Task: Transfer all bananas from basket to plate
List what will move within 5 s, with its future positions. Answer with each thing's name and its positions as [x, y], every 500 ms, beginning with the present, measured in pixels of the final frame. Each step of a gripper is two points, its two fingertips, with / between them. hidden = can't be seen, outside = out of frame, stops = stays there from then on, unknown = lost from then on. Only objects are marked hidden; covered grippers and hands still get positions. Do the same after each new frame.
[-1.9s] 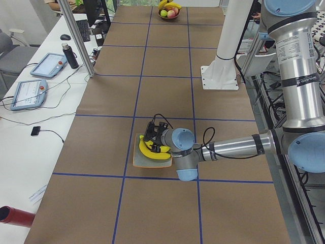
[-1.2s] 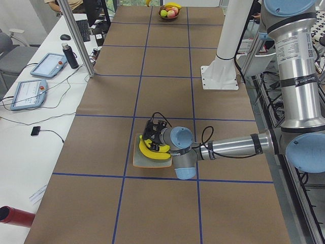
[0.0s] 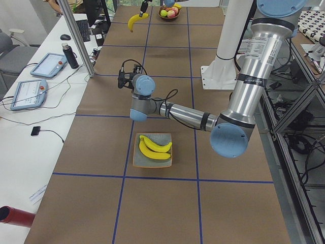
curved yellow banana: [136, 19] [139, 29] [143, 34] [145, 36] [147, 39] [148, 41] [149, 43] [150, 44] [151, 44] [152, 45] [152, 53]
robot's left gripper: [133, 87]/[135, 71] [139, 66]/[137, 51] [145, 55]/[139, 43] [149, 50]/[142, 39] [150, 50]/[143, 38] [150, 51]/[143, 40] [151, 52]/[144, 41] [151, 52]/[144, 41] [151, 51]/[145, 42] [149, 48]/[146, 43] [149, 51]/[146, 46]
robot's right gripper: [140, 17]/[141, 17] [143, 27]/[144, 28] [148, 30]/[149, 32] [152, 33]/[152, 36] [152, 36]/[152, 38] [152, 39]/[152, 40] [154, 41]/[153, 41] [156, 43]/[155, 43] [157, 42]/[155, 42] [157, 42]/[156, 43] [157, 40]/[154, 40]

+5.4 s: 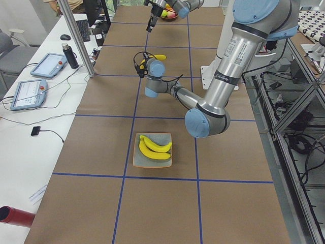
curved yellow banana: [152, 59] [146, 85] [145, 114] [143, 143] [145, 152] [147, 160] [151, 158] stops
robot's left gripper: [148, 63]/[146, 57] [140, 87]/[138, 80] [142, 120]/[142, 113] [142, 142]/[143, 135] [140, 153]/[142, 146] [143, 160]/[145, 153] [139, 163]/[143, 150] [138, 152]/[144, 138] [138, 148]/[144, 134] [138, 147]/[144, 133] [138, 145]/[144, 130]
robot's right gripper: [149, 33]/[147, 32] [146, 25]/[144, 21] [149, 17]/[146, 13] [152, 14]/[148, 10] [152, 14]/[148, 10] [152, 14]/[148, 10] [152, 14]/[148, 10] [153, 13]/[150, 8] [158, 6]/[155, 2] [165, 3]/outside [169, 4]/outside

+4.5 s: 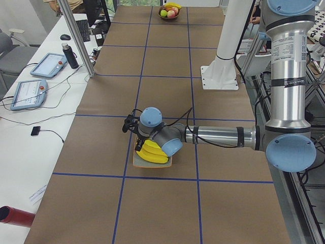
yellow banana: [173, 5] [173, 5] [173, 5] [173, 5] [172, 4] [170, 3] [166, 0] [156, 1] [145, 1] [139, 6] [135, 14]
robot's left gripper: [138, 147]/[144, 133] [138, 144]/[144, 130] [136, 143]/[143, 128] [136, 142]/[143, 127] [135, 141]/[142, 127] [136, 142]/[143, 127] [136, 141]/[142, 127] [128, 121]/[135, 107] [131, 94]/[137, 80] [134, 78]/[138, 64] [140, 66]/[143, 51]
robot's right gripper: [165, 3]/outside [169, 4]/outside [172, 5]/[173, 1] [172, 6]/[174, 2] [173, 6]/[174, 3] [171, 5]/[172, 3] outside outside outside [139, 6]/[140, 6] [135, 13]/[137, 14]

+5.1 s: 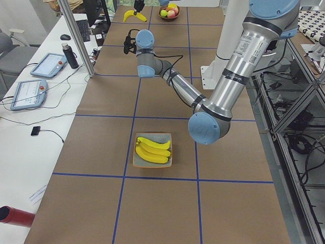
yellow banana: [134, 15] [136, 22] [140, 27] [145, 32] [149, 36] [153, 39] [156, 40] [157, 41] [158, 42] [157, 48] [147, 70]
robot's left gripper: [142, 64]/[144, 50] [150, 55]/[153, 40] [158, 49]/[161, 36] [161, 48]/[165, 35] [162, 48]/[166, 34] [164, 47]/[168, 33] [164, 47]/[168, 33] [164, 45]/[167, 36] [165, 44]/[166, 38] [163, 48]/[165, 43] [155, 72]/[156, 66]
robot's right gripper: [135, 15]/[136, 15] [136, 22]/[138, 23] [140, 30]/[143, 31] [145, 34]/[148, 36] [149, 35]/[151, 37] [154, 38]/[156, 40] [156, 38]/[158, 40] [158, 39]/[160, 41] [158, 38]/[160, 40] [150, 28]/[153, 33] [142, 25]/[146, 25]

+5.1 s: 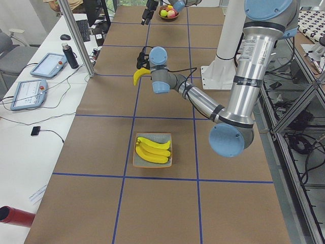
yellow banana: [145, 74] [147, 99] [151, 121] [153, 133] [153, 137] [154, 140] stops
robot's left gripper: [154, 77]/[156, 72] [157, 108]/[159, 103] [159, 132]/[162, 128] [159, 139]/[163, 135] [155, 136]/[164, 127] [144, 136]/[152, 124] [138, 150]/[148, 135] [152, 170]/[159, 152] [154, 172]/[160, 154] [157, 173]/[162, 155] [159, 175]/[164, 157]
robot's right gripper: [142, 25]/[146, 24] [147, 18]/[148, 15] [150, 12]/[150, 9] [150, 12]/[150, 8] [150, 11]/[150, 7] [151, 9]/[151, 5] [157, 6]/[156, 2] outside outside outside [167, 1]/outside

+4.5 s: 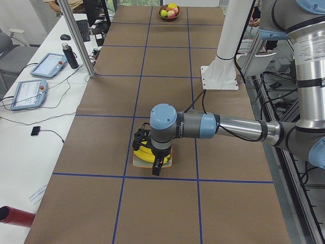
robot's left gripper: [157, 173]/[162, 155] [160, 175]/[165, 157] [166, 179]/[170, 160] [167, 179]/[171, 161] [165, 177]/[170, 158] [165, 177]/[170, 158] [166, 177]/[170, 158] [166, 177]/[170, 159] stops

